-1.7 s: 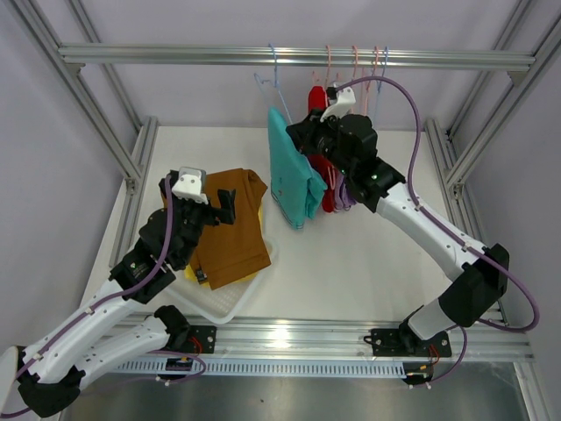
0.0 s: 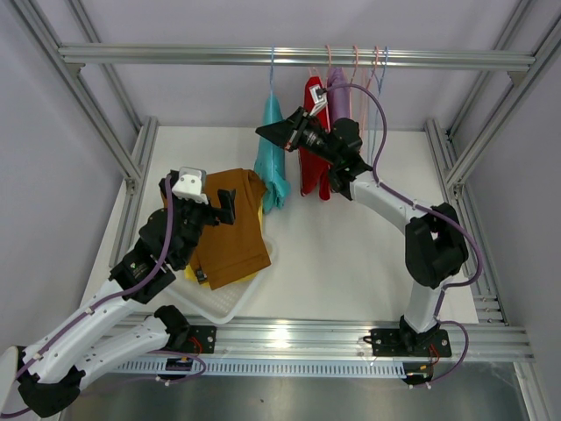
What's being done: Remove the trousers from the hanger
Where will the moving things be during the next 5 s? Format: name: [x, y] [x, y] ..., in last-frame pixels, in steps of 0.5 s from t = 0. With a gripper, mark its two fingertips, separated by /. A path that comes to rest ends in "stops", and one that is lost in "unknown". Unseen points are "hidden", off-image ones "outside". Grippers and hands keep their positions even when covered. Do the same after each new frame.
teal trousers: [273, 160] [280, 158] [268, 160] [272, 163] [276, 167] [281, 171] [285, 161] [282, 147] [290, 159] [307, 181] [315, 191]
light blue wire hanger: [273, 108] [273, 106] [267, 106] [268, 106] [269, 106] [269, 105] [273, 94] [281, 85] [294, 104] [310, 126] [319, 135]
red trousers: [315, 141] [316, 145] [316, 156] [317, 157] [318, 158] [321, 157] [323, 158] [324, 157] [323, 154] stops
pink wire hanger: [323, 109] [323, 110] [325, 113] [326, 113] [328, 113] [329, 113] stops
robot's left gripper: [196, 182]/[233, 189] [197, 182]/[233, 189] [197, 182]/[233, 189] [197, 182]/[233, 189] [198, 182]/[234, 189] [198, 182]/[234, 189] [198, 182]/[234, 189] [198, 182]/[234, 189] [207, 184]/[243, 193] [240, 194]/[273, 212] [286, 202]/[318, 224]
robot's right gripper: [257, 130]/[257, 130] [256, 128]/[256, 128] [253, 127]/[253, 127] [257, 126]/[257, 126] [264, 120]/[264, 120] [264, 117]/[264, 117] [269, 101]/[269, 101] [292, 78]/[292, 78] [298, 113]/[298, 113] [309, 138]/[309, 138] [311, 142]/[311, 142]

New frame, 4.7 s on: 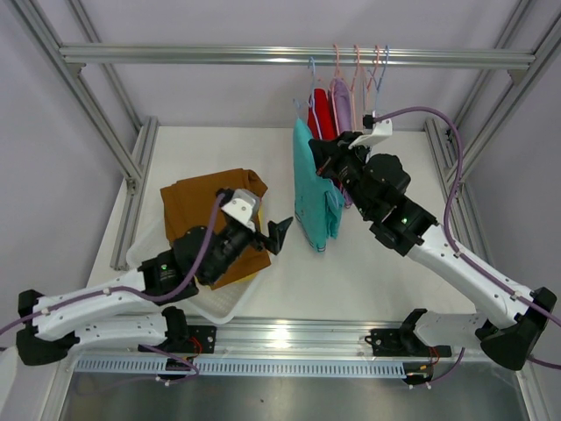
teal trousers: [315, 189] [316, 191] [318, 191] [317, 190] [316, 192] [313, 193] [308, 205] [301, 210] [259, 182] [185, 192] [168, 216]
light blue wire hanger: [316, 132] [321, 137] [327, 143] [329, 149] [329, 157] [329, 162] [326, 167] [322, 170] [317, 171] [322, 172] [325, 173]
robot's left gripper: [260, 196]/[292, 217] [288, 199]/[322, 218] [290, 191]/[323, 207] [300, 185]/[333, 200] [304, 180]/[334, 195] [319, 188]/[322, 190] [309, 185]/[309, 185] [290, 175]/[290, 175] [240, 140]/[240, 140] [145, 137]/[145, 137] [134, 182]/[134, 182]
robot's right gripper: [312, 139]/[312, 139] [310, 146]/[310, 146] [325, 151]/[325, 151] [326, 160]/[326, 160] [327, 164]/[327, 164] [328, 172]/[328, 172] [330, 176]/[330, 176] [330, 179]/[330, 179] stops

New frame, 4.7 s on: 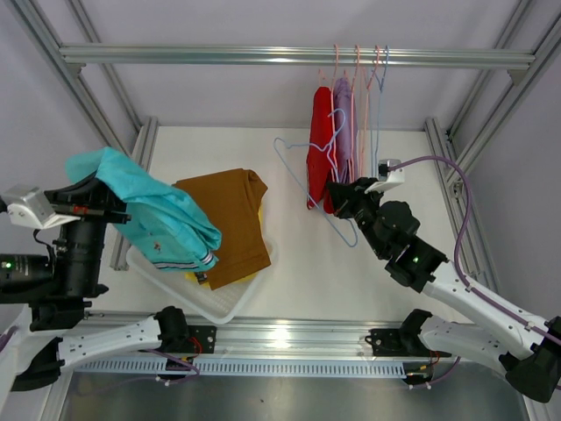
teal trousers: [154, 211] [178, 220] [201, 228] [216, 233] stops
light blue wire hanger: [323, 172] [327, 175] [331, 177] [339, 177] [366, 169] [427, 164] [450, 155] [433, 137] [424, 112] [403, 113] [387, 113]
robot's left gripper: [119, 155]/[119, 155] [170, 197]/[170, 197] [189, 186]/[225, 187] [181, 131]/[226, 135] [202, 174]/[241, 182] [188, 186]/[225, 191] stops
robot's right gripper: [330, 182]/[330, 182] [332, 183]/[332, 183] [336, 187]/[336, 187] [343, 188]/[343, 188] [356, 189]/[356, 189] [450, 178]/[450, 178] [456, 186]/[456, 186] [432, 147]/[432, 147] [424, 116]/[424, 116] [403, 117]/[403, 117] [385, 126]/[385, 126]

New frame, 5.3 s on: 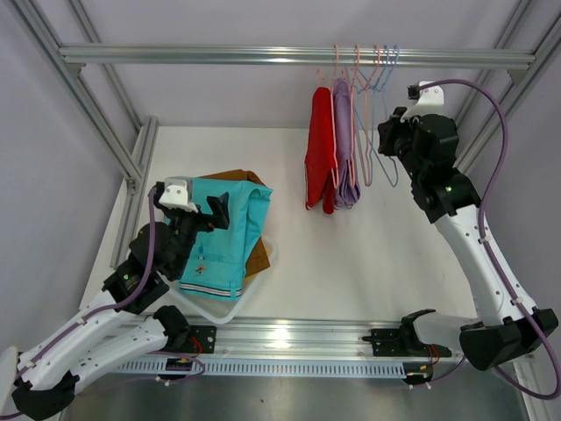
robot's right gripper: [380, 126]/[380, 126] [373, 130]/[376, 130] [371, 143]/[388, 142] [385, 126]/[403, 125] [340, 123]/[355, 121] [328, 122]/[343, 120] [321, 125]/[335, 122] [315, 128]/[324, 127] [317, 132]/[322, 131] [313, 135]/[317, 135] [311, 135]/[315, 134]

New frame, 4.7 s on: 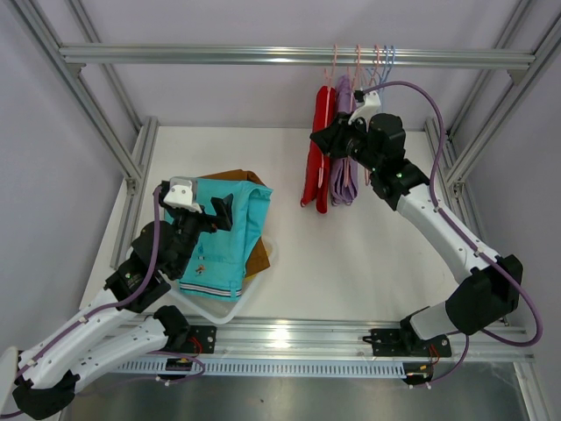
red trousers: [319, 150] [318, 146] [313, 147] [316, 154] [320, 159] [321, 157] [319, 156] [307, 179] [297, 200] [295, 206] [300, 203]
pink wire hanger: [327, 113] [325, 113] [324, 113] [324, 113] [326, 110] [327, 104] [327, 104] [313, 136] [300, 165] [304, 170] [309, 169]
robot's left gripper: [196, 188]/[232, 194] [196, 188]/[232, 194] [196, 188]/[232, 194] [196, 188]/[232, 194] [196, 188]/[232, 194] [196, 188]/[232, 194] [196, 188]/[232, 195] [216, 193]/[250, 207] [251, 205]/[284, 225] [269, 212]/[302, 231] [283, 221]/[315, 239]
robot's right gripper: [312, 135]/[316, 135] [313, 135]/[314, 135] [315, 135]/[315, 135] [321, 133]/[321, 133] [325, 125]/[325, 125] [326, 117]/[326, 117] [329, 114]/[329, 114] [323, 144]/[323, 144] [301, 178]/[301, 178] [303, 182]/[303, 182] [307, 181]/[307, 181]

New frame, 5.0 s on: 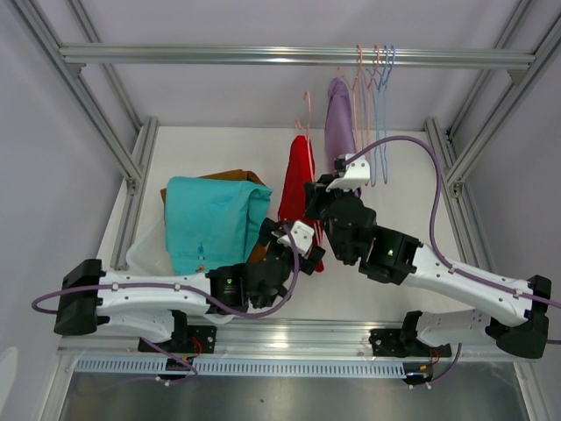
pink wire hanger: [309, 169] [315, 170] [314, 174] [310, 178] [310, 181] [311, 185] [312, 189] [315, 191] [314, 194] [311, 194] [309, 195]
robot's left gripper: [283, 221]/[315, 239] [276, 216]/[308, 230] [267, 206]/[301, 216] [278, 211]/[311, 221] [275, 209]/[308, 217] [276, 204]/[302, 210] [290, 202]/[294, 203] [292, 202]/[293, 202] [286, 201]/[300, 202] [292, 209]/[303, 210] [293, 211]/[304, 212]
robot's right gripper: [307, 181]/[307, 181] [312, 182]/[312, 182] [307, 189]/[307, 189] [304, 190]/[304, 190] [304, 197]/[304, 197] [304, 201]/[304, 201] [304, 204]/[304, 204] [305, 208]/[305, 208] [303, 211]/[303, 211] stops

